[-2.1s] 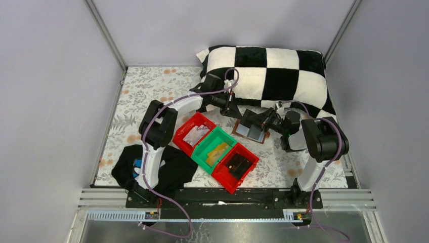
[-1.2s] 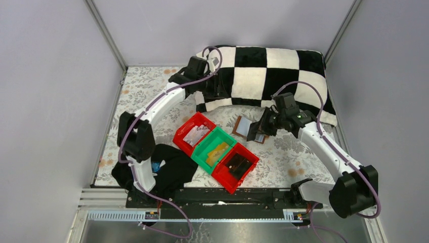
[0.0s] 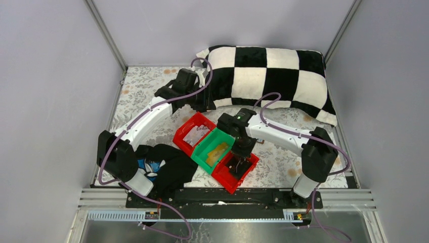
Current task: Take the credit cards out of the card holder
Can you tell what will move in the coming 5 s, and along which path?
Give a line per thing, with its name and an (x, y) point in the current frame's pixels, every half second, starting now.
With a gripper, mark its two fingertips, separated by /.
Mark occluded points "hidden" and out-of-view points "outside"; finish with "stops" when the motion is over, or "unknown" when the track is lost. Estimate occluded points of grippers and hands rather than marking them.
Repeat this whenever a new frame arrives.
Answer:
robot's left gripper: (209, 107)/(215, 108) (209, 109)/(215, 109) (209, 110)/(216, 110) (231, 114)/(237, 115) (243, 128)/(248, 129) (243, 131)/(249, 131) (244, 130)/(249, 130) (245, 131)/(250, 131) (245, 130)/(251, 130) (245, 128)/(250, 128) (238, 125)/(244, 125)
robot's right gripper: (241, 162)/(241, 162) (241, 163)/(244, 164) (233, 155)/(237, 156) (252, 132)/(257, 134) (257, 131)/(261, 133) (258, 131)/(262, 134) (256, 131)/(259, 133) (252, 128)/(255, 131) (251, 124)/(253, 127) (250, 123)/(252, 125) (248, 122)/(250, 125)

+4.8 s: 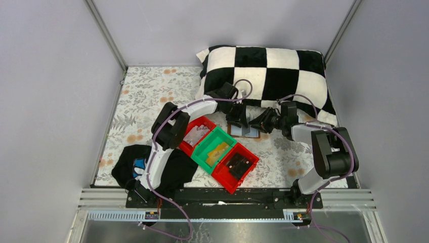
black credit card: hidden hidden hidden hidden hidden hidden (237, 125) (239, 125) (247, 128) (248, 128) (251, 129)
robot's left gripper: (242, 126)/(247, 127) (237, 124)/(241, 124) (244, 128)/(246, 128) (248, 129)/(251, 129) (237, 117)/(242, 118) (233, 114)/(238, 114) (232, 113)/(237, 113) (232, 124)/(236, 124) (242, 132)/(245, 132) stops
robot's right gripper: (248, 122)/(251, 125) (247, 121)/(249, 124) (246, 121)/(248, 124) (247, 124)/(249, 127) (246, 120)/(249, 122) (242, 117)/(245, 120) (235, 114)/(241, 119) (245, 120)/(250, 125) (252, 126)/(257, 130) (250, 129)/(252, 131) (252, 130)/(252, 130)

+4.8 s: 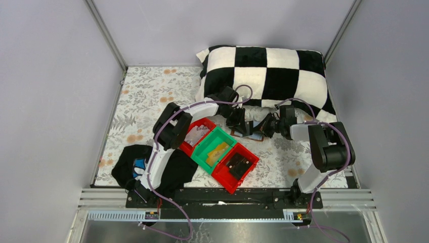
black credit card: (249, 128) (255, 129) (262, 123) (252, 140) (239, 160) (238, 161) (237, 162) stops
robot's left gripper: (243, 133)/(247, 133) (242, 131)/(245, 131) (243, 123)/(247, 123) (219, 107)/(224, 107) (210, 117)/(215, 117) (209, 118)/(215, 118) (210, 119)/(216, 119) (214, 121)/(220, 120) (222, 118)/(228, 117) (238, 126)/(244, 126) (239, 127)/(244, 127)
robot's right gripper: (251, 130)/(251, 130) (256, 131)/(256, 131) (263, 125)/(263, 125) (256, 139)/(256, 139) (243, 159)/(243, 159) (240, 160)/(240, 160) (236, 157)/(240, 161) (234, 147)/(240, 149) (256, 126)/(263, 129) (258, 136)/(262, 138) (255, 134)/(259, 137)

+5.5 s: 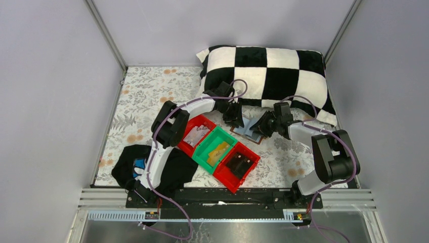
robot's left gripper: (239, 127)/(244, 127) (238, 127)/(243, 126) (236, 113)/(242, 112) (248, 124)/(253, 124) (248, 132)/(253, 132) (243, 127)/(247, 127) (243, 128)/(247, 128) (244, 127)/(246, 127) (246, 129)/(247, 128) (244, 124)/(246, 124) (241, 120)/(243, 120)
robot's right gripper: (250, 128)/(253, 131) (247, 123)/(250, 126) (240, 115)/(245, 120) (252, 124)/(257, 129) (253, 131)/(259, 137) (252, 129)/(257, 134) (253, 128)/(255, 129) (256, 127)/(256, 127) (261, 134)/(261, 134) (262, 125)/(264, 127) (255, 125)/(258, 127)

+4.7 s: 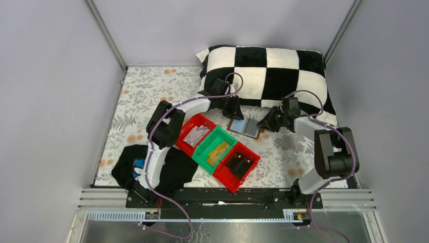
robot's left gripper: (241, 119)/(244, 118) (240, 122)/(242, 121) (240, 122)/(242, 122) (240, 123)/(243, 122) (240, 123)/(243, 123) (240, 123)/(243, 123) (241, 124)/(243, 123) (241, 124)/(243, 123) (240, 123)/(244, 123) (239, 123)/(244, 123) (230, 116)/(239, 115)
robot's right gripper: (258, 123)/(260, 126) (255, 126)/(258, 129) (253, 126)/(256, 129) (251, 124)/(254, 127) (254, 126)/(257, 129) (253, 126)/(257, 129) (249, 125)/(253, 129) (246, 124)/(250, 128) (244, 123)/(248, 126) (241, 119)/(245, 122) (237, 110)/(240, 113)

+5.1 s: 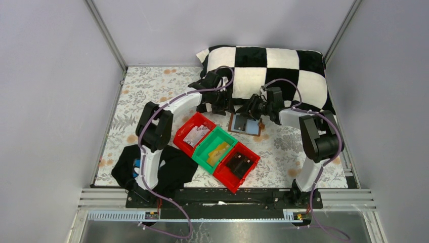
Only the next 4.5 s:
black credit card: (240, 123) (240, 123) (240, 123) (241, 123) (246, 124) (253, 125) (253, 121) (254, 120) (253, 132) (245, 157)
robot's left gripper: (227, 114)/(236, 113) (239, 121)/(243, 120) (236, 125)/(238, 125) (236, 125)/(238, 125) (236, 125)/(238, 125) (235, 125)/(238, 124) (239, 123)/(242, 123) (232, 113)/(238, 112) (223, 109)/(229, 108) (216, 115)/(222, 114)
robot's right gripper: (236, 111)/(239, 114) (241, 116)/(245, 119) (243, 122)/(247, 124) (245, 124)/(245, 124) (252, 125)/(252, 125) (256, 126)/(256, 126) (257, 122)/(257, 122) (257, 117)/(257, 117) (260, 134)/(260, 134) (249, 157)/(249, 157)

